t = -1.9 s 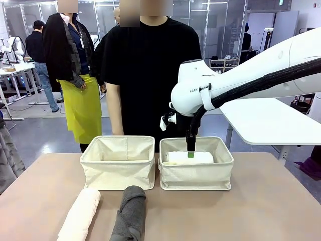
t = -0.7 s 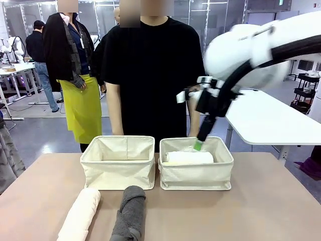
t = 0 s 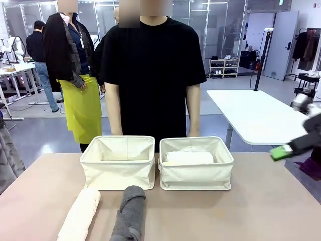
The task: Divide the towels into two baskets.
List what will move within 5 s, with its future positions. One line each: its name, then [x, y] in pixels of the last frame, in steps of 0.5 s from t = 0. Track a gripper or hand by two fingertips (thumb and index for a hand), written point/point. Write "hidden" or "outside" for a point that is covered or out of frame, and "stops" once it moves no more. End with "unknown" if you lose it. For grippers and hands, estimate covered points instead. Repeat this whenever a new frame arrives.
hand on the left: [123, 146]/[119, 152] [123, 146]/[119, 152] [124, 146]/[120, 152] [126, 146]/[122, 152] [134, 145]/[130, 151] [136, 145]/[132, 151] [130, 145]/[126, 151] [119, 145]/[115, 151] [121, 145]/[117, 151] stops
hand on the right: [187, 146]/[190, 152] [186, 146]/[190, 152] [184, 142]/[188, 148] [181, 128]/[183, 132] [185, 130]/[193, 140] [187, 129]/[197, 143] [188, 128]/[198, 142] [187, 126]/[197, 141] stops
robot's left gripper: outside outside outside outside outside outside outside outside [43, 142]/[31, 157] [73, 169]/[50, 178] [83, 199]/[58, 204]
robot's right gripper: [277, 161]/[278, 156] outside outside outside stops

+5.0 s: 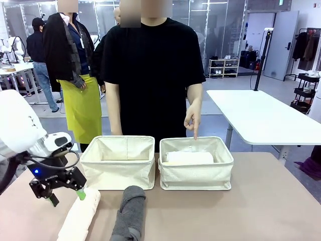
rolled pale pink towel: [79, 217] [79, 217] [79, 217] [79, 217] [80, 217] [80, 217] [79, 217] [76, 212] [71, 207] [69, 206] [110, 166]
robot's left gripper: [83, 199]/[58, 204] [89, 205]/[64, 211] [90, 207]/[65, 212] [95, 212]/[70, 217] [97, 218]/[71, 220] [95, 222]/[72, 223] [88, 222]/[77, 222] [87, 218]/[77, 217] [76, 212]/[71, 206] [75, 214]/[70, 208] [104, 169]/[104, 160]

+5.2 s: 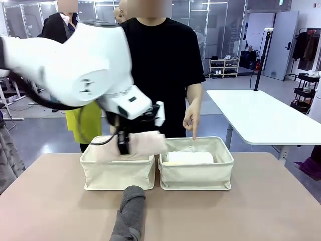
rolled pale pink towel: [130, 147] [176, 143] [190, 144] [193, 149] [194, 154] stops
hand on the right: [184, 126]/[194, 140] [184, 126]/[193, 140] [182, 127]/[191, 140] [182, 131]/[189, 142] [181, 136]/[187, 144] [181, 140]/[185, 147] [181, 142]/[185, 148] stops
robot's left gripper: [127, 154]/[127, 145] [177, 149]/[178, 142] [188, 146]/[190, 140] [188, 153]/[189, 147] [192, 160]/[193, 147] [192, 158]/[194, 143] [193, 157]/[194, 142] [192, 158]/[194, 143] [193, 155]/[194, 140] [190, 140]/[183, 129] [143, 144]/[131, 139]

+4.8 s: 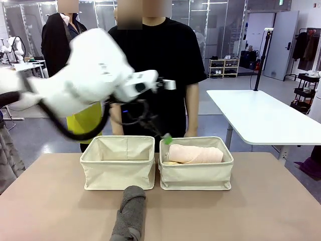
hand on the left: [124, 146]/[120, 152] [124, 145]/[120, 151] [125, 142]/[121, 148] [126, 139]/[122, 144] [128, 137]/[124, 141] [132, 136]/[127, 140] [131, 136]/[125, 141] [125, 136]/[119, 144] [122, 135]/[116, 145] [122, 134]/[116, 143] [123, 131]/[118, 140]
hand on the right: [183, 143]/[187, 149] [182, 143]/[186, 149] [182, 143]/[186, 149] [183, 143]/[187, 149] [184, 144]/[188, 150] [189, 144]/[193, 150] [195, 145]/[199, 151] [201, 145]/[205, 151] [203, 146]/[207, 152] [200, 146]/[203, 152] [192, 146]/[196, 152]
robot's left gripper: [171, 140]/[159, 132] [92, 160]/[86, 158] [41, 160]/[37, 163] [48, 159]/[45, 162] outside/[5, 168] outside outside outside outside outside [23, 145]/[28, 165]

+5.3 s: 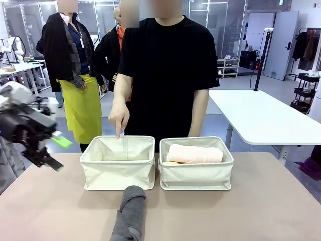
rolled dark gray towel: [129, 216] [129, 216] [129, 216] [129, 216] [129, 216] [129, 216] [128, 216] [123, 203] [106, 181] [91, 177] [98, 164]
hand on the left: [122, 130]/[118, 139] [123, 132]/[119, 140] [123, 132]/[119, 141] [125, 131]/[122, 140] [124, 132]/[120, 141] [122, 133]/[117, 142] [120, 134]/[113, 143] stops
robot's left gripper: [66, 146]/[60, 167] [110, 178]/[92, 188] [122, 191]/[100, 194] [136, 201]/[111, 203] [141, 204]/[116, 205] [146, 216]/[122, 217] [140, 220]/[128, 220] [143, 210]/[133, 210] [112, 188]/[108, 184] [102, 189]/[101, 184] [106, 175]/[106, 168]

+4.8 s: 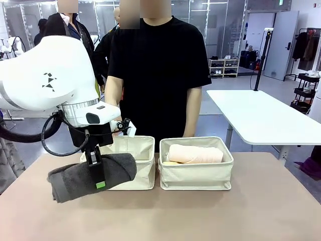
rolled dark gray towel: [92, 176] [107, 146] [116, 141] [116, 142] [120, 152] [123, 163] stops
hand on the left: [119, 135]/[112, 145] [119, 135]/[113, 144] [117, 137]/[112, 145] [117, 139]/[112, 146] [118, 140]/[114, 147] [119, 141]/[115, 147] [122, 142]/[118, 148] [125, 142]/[121, 149] [130, 143]/[126, 149] [134, 143]/[129, 149] [134, 143]/[130, 149]
hand on the right: [181, 145]/[185, 151] [181, 145]/[185, 151] [180, 145]/[184, 151] [179, 145]/[183, 151] [178, 144]/[182, 150] [178, 144]/[182, 150] [178, 143]/[183, 149] [181, 143]/[185, 149] [184, 143]/[189, 149] [188, 144]/[192, 150] [190, 144]/[194, 150]
robot's left gripper: [103, 188]/[102, 182] [113, 155]/[115, 150] [119, 149]/[121, 144] [119, 149]/[121, 145] [120, 151]/[125, 141] [120, 151]/[125, 141] [120, 151]/[125, 140] [121, 151]/[125, 141] [121, 151]/[125, 141] [115, 146]/[117, 135] [91, 146]/[91, 141]

